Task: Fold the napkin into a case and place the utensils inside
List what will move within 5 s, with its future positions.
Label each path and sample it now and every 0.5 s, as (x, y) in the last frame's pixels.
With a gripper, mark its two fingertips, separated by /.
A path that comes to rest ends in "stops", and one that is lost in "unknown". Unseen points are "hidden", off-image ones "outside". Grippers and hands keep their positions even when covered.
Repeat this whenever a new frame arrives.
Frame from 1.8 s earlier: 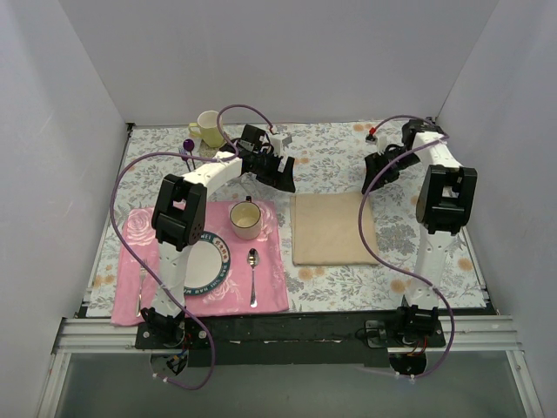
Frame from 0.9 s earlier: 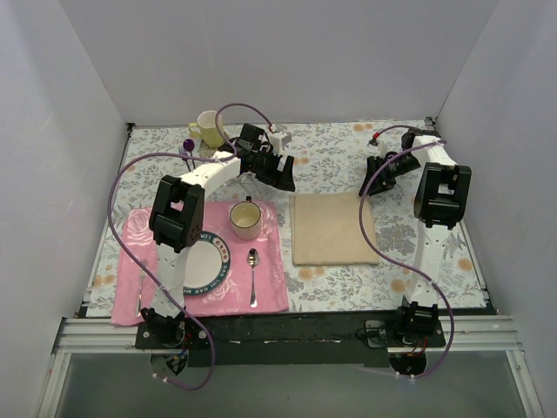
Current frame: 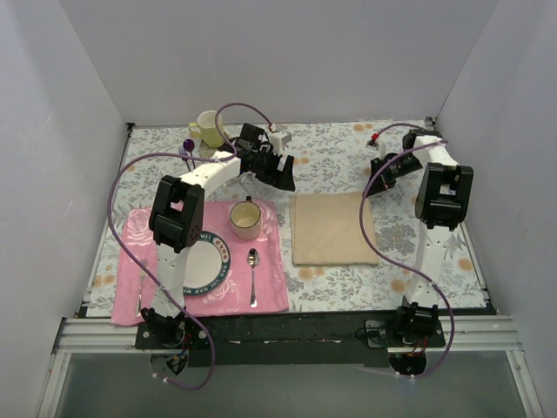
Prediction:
beige cloth napkin: (334, 229) (332, 232) (332, 236) (332, 240) (332, 241) (332, 241) (333, 241) (334, 242) stops
robot's left gripper: (278, 182)/(295, 189) (275, 181)/(292, 187) (271, 181)/(289, 187) (277, 186)/(288, 194) (299, 191)/(304, 211) (301, 198)/(301, 217) (305, 207)/(304, 216) (308, 214)/(308, 216) (310, 232)/(310, 234) (306, 233)/(306, 235) (306, 234)/(306, 236)
robot's right gripper: (363, 196)/(363, 196) (360, 204)/(360, 204) (359, 229)/(359, 229) (362, 234)/(362, 234) (364, 235)/(364, 235) (364, 235)/(364, 235) (365, 235)/(365, 235) (368, 231)/(368, 231) (371, 238)/(371, 238) (374, 247)/(372, 239) (379, 237)/(376, 215)

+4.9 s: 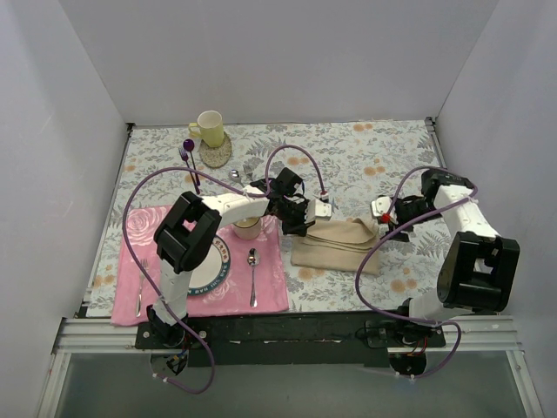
robot's left gripper: (306, 234)/(306, 236) (306, 234)/(306, 236) (306, 235)/(306, 237) (305, 234)/(305, 236) (311, 205)/(315, 209) (336, 218)/(339, 216) (363, 222)/(366, 220) (362, 232)/(365, 231) (361, 231)/(364, 230) (361, 232)/(365, 230) (330, 212)/(339, 206)
robot's right gripper: (380, 239)/(376, 217) (370, 224)/(373, 214) (369, 232)/(370, 229) (369, 242)/(369, 242) (368, 242)/(368, 242) (366, 241)/(366, 241) (366, 240)/(366, 240) (369, 231)/(372, 222) (359, 235)/(361, 234) (364, 244)/(365, 245) (367, 245)/(367, 246)

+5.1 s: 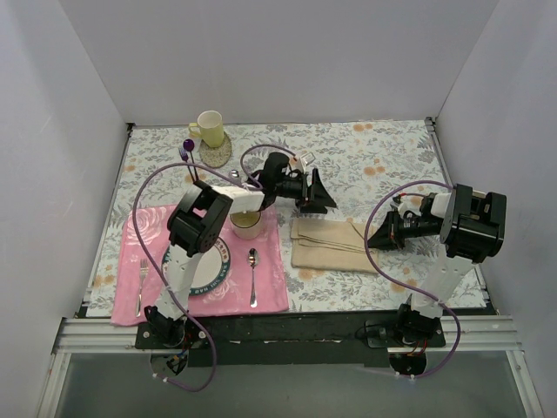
robot's left gripper: (328, 213)/(337, 206) (322, 231)/(331, 223) (367, 212)/(369, 212) (367, 234)/(368, 233) (366, 234)/(368, 234) (363, 233)/(367, 233) (347, 230)/(350, 230) (344, 234)/(347, 233) (344, 234)/(347, 233) (331, 231)/(339, 234) (341, 262)/(341, 280)
robot's right gripper: (367, 245)/(367, 246) (367, 244)/(368, 245) (368, 245)/(368, 245) (369, 244)/(369, 245) (373, 221)/(373, 222) (372, 231)/(373, 231) (372, 229)/(374, 231) (372, 230)/(378, 233) (375, 237)/(378, 238) (376, 242)/(376, 242) (375, 242)/(375, 242)

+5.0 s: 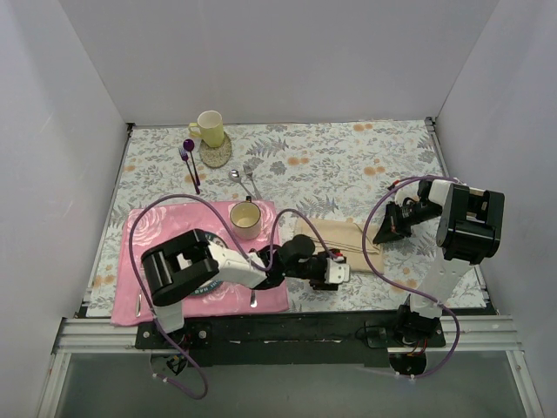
beige cloth napkin: (339, 246) (339, 246) (339, 244) (341, 245) (338, 245) (338, 246) (338, 245) (337, 241) (334, 235) stops
robot's left gripper: (343, 264)/(342, 281) (357, 264)/(356, 273) (363, 259)/(363, 262) (359, 236)/(359, 238) (350, 242)/(351, 245) (353, 265)/(353, 276) (353, 263)/(353, 266) (355, 255)/(355, 257) (352, 239)/(352, 240) (347, 240)/(348, 240) (345, 240)/(346, 241)
robot's right gripper: (374, 242)/(374, 242) (374, 242)/(374, 242) (374, 242)/(374, 242) (374, 242)/(374, 242) (373, 242)/(373, 242) (372, 243)/(372, 243) (372, 242)/(372, 242) (372, 242)/(372, 242) (371, 242)/(372, 242) (367, 235)/(373, 238) (368, 227)/(377, 231)

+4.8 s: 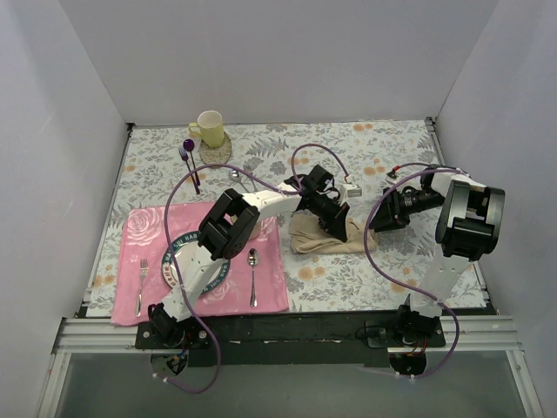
beige cloth napkin: (332, 236) (331, 235) (329, 233) (325, 231) (324, 230) (330, 239) (335, 249) (335, 251) (335, 252) (333, 253) (331, 256)
robot's left gripper: (345, 240)/(346, 241) (344, 240)/(345, 240) (343, 239)/(344, 240) (340, 235)/(343, 236) (338, 217)/(344, 222) (336, 224)/(337, 225) (341, 237)/(342, 238) (339, 236)/(344, 238) (352, 217)/(358, 221) (359, 228)/(365, 233) (357, 235)/(358, 235)
robot's right gripper: (369, 227)/(374, 230) (362, 228)/(371, 226) (358, 237)/(362, 232) (361, 235)/(361, 235) (360, 236)/(360, 236) (363, 233)/(363, 233) (366, 227)/(366, 227) (365, 230)/(365, 230) stops

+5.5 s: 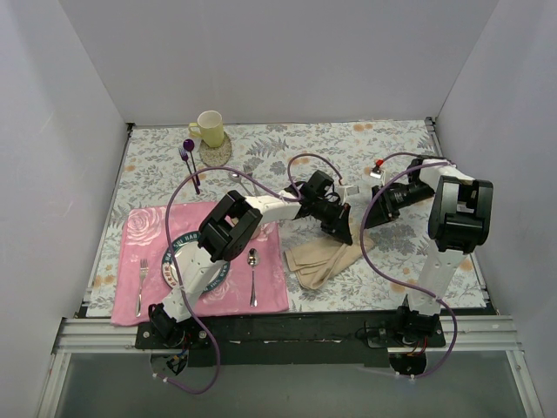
robot's right gripper: (362, 227)/(366, 227) (359, 238)/(365, 235) (358, 239)/(362, 235) (357, 239)/(358, 237) (356, 241)/(357, 239) (355, 241)/(355, 241) (354, 240)/(354, 240) (353, 239)/(354, 237) (353, 237)/(356, 230) (355, 239)/(356, 231) (352, 249)/(353, 239)

